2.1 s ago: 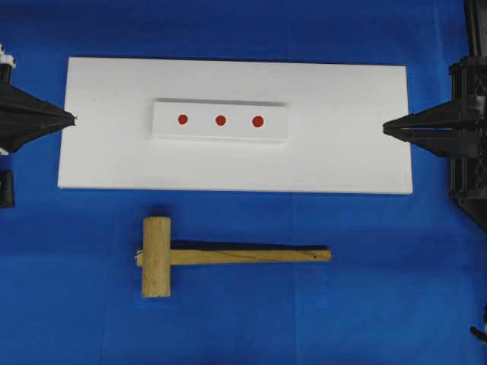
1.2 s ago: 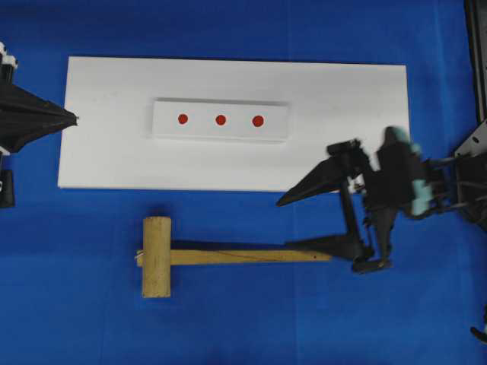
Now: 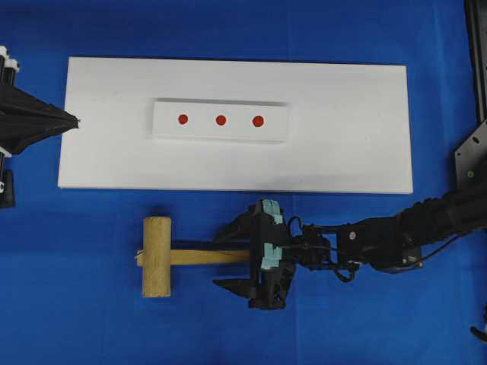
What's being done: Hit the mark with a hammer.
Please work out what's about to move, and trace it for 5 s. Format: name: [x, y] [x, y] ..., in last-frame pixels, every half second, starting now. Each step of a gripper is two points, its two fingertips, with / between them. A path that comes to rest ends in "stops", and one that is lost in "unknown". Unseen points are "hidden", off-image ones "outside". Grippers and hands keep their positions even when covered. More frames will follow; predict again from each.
wooden mallet: [234, 257] [234, 257] [236, 256] [245, 234] [247, 182] [248, 138] [242, 131] [240, 128] stops
left gripper: [79, 119]/[79, 125] [79, 119]/[79, 125] [79, 119]/[79, 125] [80, 119]/[80, 126] [80, 120]/[80, 126] [81, 120]/[81, 126] [81, 120]/[81, 126] [82, 120]/[82, 126] [94, 106]/[94, 125] [108, 89]/[110, 123] [156, 93]/[160, 130]
right gripper: [212, 240]/[212, 281] [208, 246]/[207, 271] [210, 245]/[209, 264] [221, 224]/[222, 243] [222, 173]/[222, 192] [220, 130]/[220, 149] [209, 122]/[212, 141] [205, 118]/[210, 138] stops

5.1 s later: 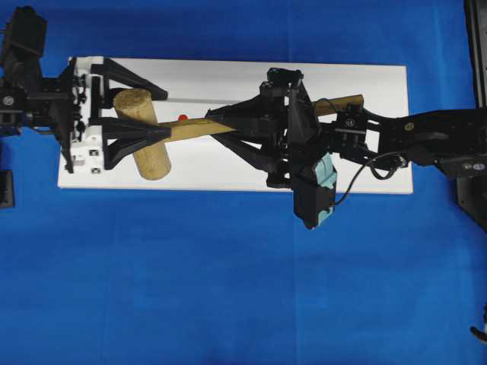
wooden mallet: [240, 125] [237, 125] [234, 125] [231, 125] [231, 133] [231, 138] [235, 137] [242, 134] [259, 122] [265, 109] [259, 107]
left gripper: [167, 95]/[171, 132] [169, 97]/[172, 132] [170, 100]/[173, 132] [171, 102]/[173, 132] [173, 110]/[175, 141] [174, 115]/[175, 145] [169, 112]/[169, 147] [160, 107]/[160, 151] [135, 103]/[135, 152] [117, 102]/[116, 152] [113, 103]/[112, 152]
right gripper: [205, 115]/[209, 134] [211, 112]/[215, 141] [218, 110]/[220, 149] [225, 108]/[225, 156] [218, 112]/[218, 157] [214, 122]/[213, 150] [220, 127]/[220, 145] [230, 126]/[230, 140] [251, 117]/[249, 129] [259, 105]/[255, 117] [252, 102]/[249, 114]

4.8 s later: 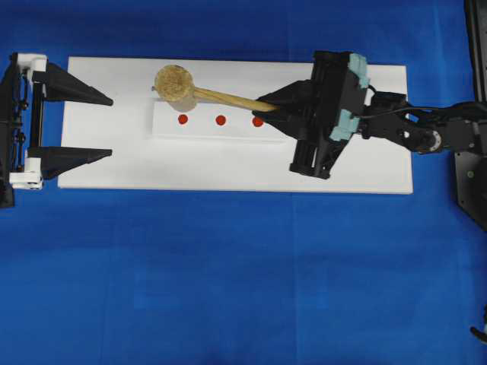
wooden mallet: [262, 104] [255, 110] [250, 120] [285, 105] [294, 117] [310, 116] [329, 111] [338, 121] [337, 120] [324, 117] [292, 123]
right gripper: [256, 100]/[252, 113] [247, 105]/[244, 117] [241, 115]/[237, 127] [274, 100]/[269, 114] [282, 112]/[277, 124] [298, 112]/[292, 125] [317, 107]/[311, 121] [324, 116]/[318, 129] [323, 115]/[317, 128] [310, 112]/[305, 125] [279, 118]/[274, 132]

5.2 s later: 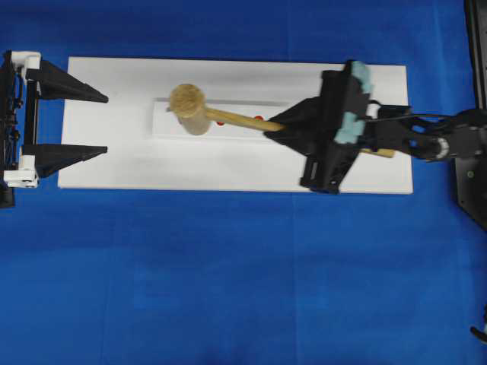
wooden mallet: [281, 125] [263, 128] [259, 132] [258, 133] [256, 134] [256, 134] [254, 137] [246, 143] [245, 150] [243, 157] [244, 156]
left gripper: [108, 100]/[107, 149] [109, 97]/[109, 147] [142, 90]/[145, 139] [185, 90]/[189, 136] [190, 93]/[192, 134] [190, 99]/[192, 130] [187, 103]/[190, 132] [176, 115]/[185, 134] [174, 134]/[183, 141] [177, 142]/[183, 148] [177, 141]/[184, 148]
right gripper: [268, 120]/[263, 134] [251, 123]/[246, 137] [247, 126]/[241, 141] [246, 128]/[241, 142] [244, 129]/[240, 143] [244, 130]/[239, 146] [243, 131]/[239, 158] [237, 129]/[236, 173] [231, 130]/[233, 173] [225, 133]/[229, 170] [224, 144]/[231, 163]

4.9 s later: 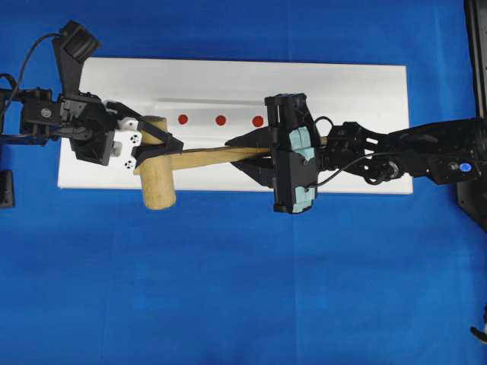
wooden mallet: [243, 156] [244, 156] [256, 155] [288, 154] [283, 167] [263, 206] [244, 244] [238, 252] stops
left gripper: [177, 142]/[183, 148] [174, 137]/[187, 151] [163, 134]/[177, 152] [125, 126]/[135, 146] [113, 113]/[122, 133] [110, 110]/[119, 130] [108, 107]/[116, 126] [107, 105]/[116, 124] [107, 104]/[116, 123] [107, 103]/[115, 122] [101, 102]/[109, 124]
right gripper: [224, 144]/[231, 163] [224, 144]/[231, 163] [238, 143]/[243, 162] [274, 143]/[276, 161] [270, 160]/[270, 176] [249, 197]/[250, 214] [229, 235]/[230, 251] [222, 244]/[223, 261] [223, 245]/[224, 261] [225, 239]/[224, 273] [236, 208]/[237, 254]

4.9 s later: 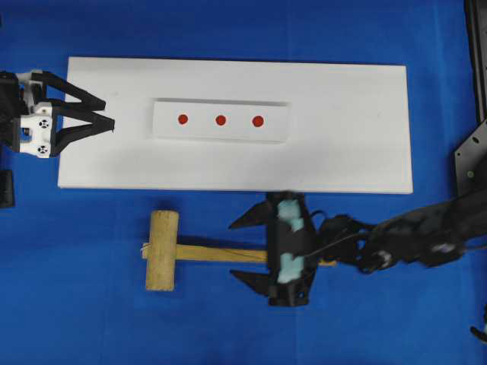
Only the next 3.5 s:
left gripper: [106, 105]/[115, 124] [86, 93]/[90, 125] [54, 86]/[56, 134] [48, 95]/[49, 143] [46, 98]/[47, 146] stops
right gripper: [228, 227]/[230, 271] [265, 143]/[263, 194] [330, 94]/[324, 145] [353, 104]/[348, 150] [362, 110]/[357, 154] [372, 110]/[367, 153] [383, 112]/[378, 154] [384, 113]/[379, 155]

